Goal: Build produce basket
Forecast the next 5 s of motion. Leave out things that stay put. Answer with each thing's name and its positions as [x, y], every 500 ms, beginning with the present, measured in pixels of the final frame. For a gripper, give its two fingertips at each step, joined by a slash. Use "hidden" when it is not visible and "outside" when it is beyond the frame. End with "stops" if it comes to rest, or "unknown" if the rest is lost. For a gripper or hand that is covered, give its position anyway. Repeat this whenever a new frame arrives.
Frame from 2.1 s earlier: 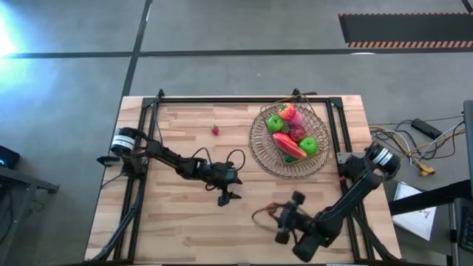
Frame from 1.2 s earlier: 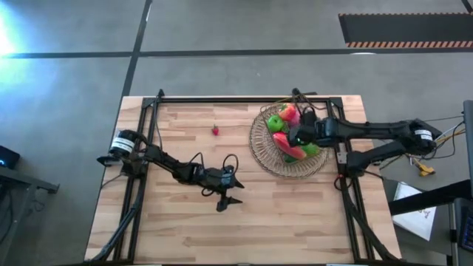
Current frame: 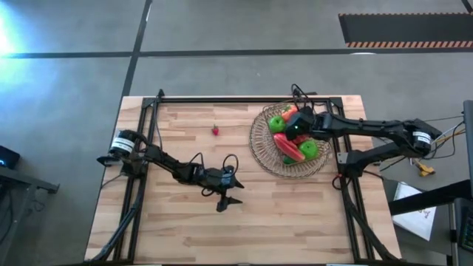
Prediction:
red strawberry: [215, 131] [215, 131] [215, 131] [215, 131] hidden hidden hidden hidden hidden hidden [239, 205]
robot's left gripper: [244, 188]/[243, 202] [239, 180]/[239, 194] [210, 151]/[215, 164] [200, 136]/[208, 145] [211, 126]/[220, 133] [213, 125]/[222, 131] [212, 129]/[220, 133] [220, 135]/[223, 138] [235, 167]/[236, 173] [244, 195]/[242, 202] [243, 200]/[241, 207]
robot's right gripper: [295, 124]/[306, 120] [287, 133]/[296, 127] [262, 183]/[268, 172] [249, 223]/[253, 211] [252, 217]/[257, 205] [254, 215]/[258, 204] [253, 215]/[258, 204] [254, 216]/[259, 205] [259, 210]/[265, 200] [252, 206]/[258, 196] [240, 206]/[244, 198]

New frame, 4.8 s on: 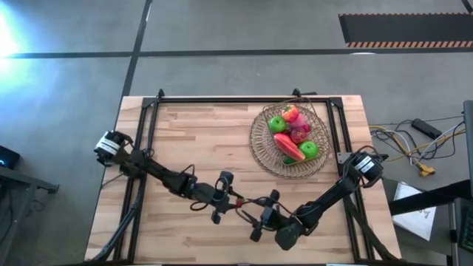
red strawberry: [239, 203] [237, 208] [237, 207] [247, 203] [265, 188] hidden hidden hidden hidden [301, 138] [301, 138]
robot's right gripper: [242, 209]/[247, 199] [241, 204]/[243, 200] [239, 202]/[239, 202] [246, 201]/[246, 201] [277, 163]/[277, 163] [307, 137]/[307, 137] [301, 137]/[301, 137] [300, 136]/[300, 136] [300, 136]/[305, 134] [292, 142]/[298, 138] [282, 182]/[284, 177]

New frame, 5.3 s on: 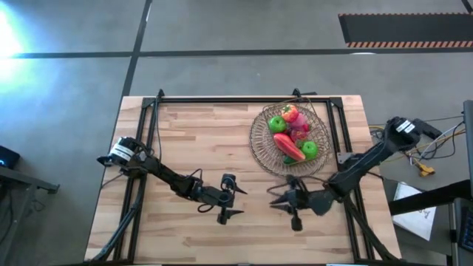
robot's left gripper: [247, 194]/[245, 211] [247, 194]/[244, 211] [246, 194]/[244, 211] [246, 194]/[244, 211] [235, 173]/[237, 190] [202, 143]/[206, 156] [192, 142]/[196, 155] [188, 144]/[189, 158] [188, 155]/[188, 158] stops
robot's right gripper: [271, 205]/[271, 203] [266, 172]/[266, 172] [290, 167]/[290, 167] [299, 165]/[299, 165] [299, 169]/[299, 169] [299, 169]/[299, 169] [298, 169]/[298, 169] [299, 170]/[299, 170] [298, 170]/[298, 170] [298, 165]/[298, 165] [297, 161]/[297, 161]

